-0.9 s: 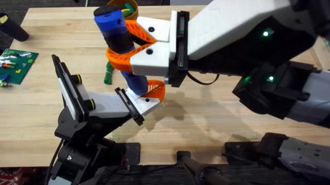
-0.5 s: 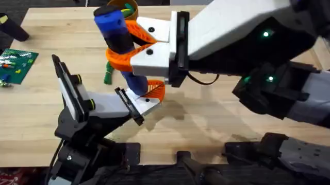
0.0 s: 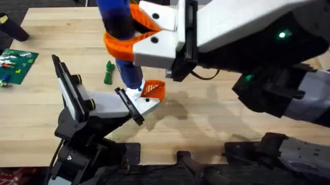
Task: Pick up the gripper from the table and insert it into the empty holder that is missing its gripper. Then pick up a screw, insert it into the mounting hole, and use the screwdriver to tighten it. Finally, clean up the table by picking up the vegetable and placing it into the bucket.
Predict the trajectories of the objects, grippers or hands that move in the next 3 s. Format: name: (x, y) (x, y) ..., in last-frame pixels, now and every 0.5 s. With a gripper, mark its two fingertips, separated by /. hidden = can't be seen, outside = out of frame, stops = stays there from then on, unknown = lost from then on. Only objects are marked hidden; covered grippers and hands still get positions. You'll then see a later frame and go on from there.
blue electric screwdriver: (123, 38) (133, 31) (132, 31) (130, 33) (128, 37) (127, 39) (124, 37)
right gripper: (104, 36)/(114, 10) (116, 26)/(125, 4) (115, 25)/(124, 4) (113, 28)/(123, 5) (112, 32)/(121, 9) (110, 34)/(120, 11) (106, 32)/(115, 9)

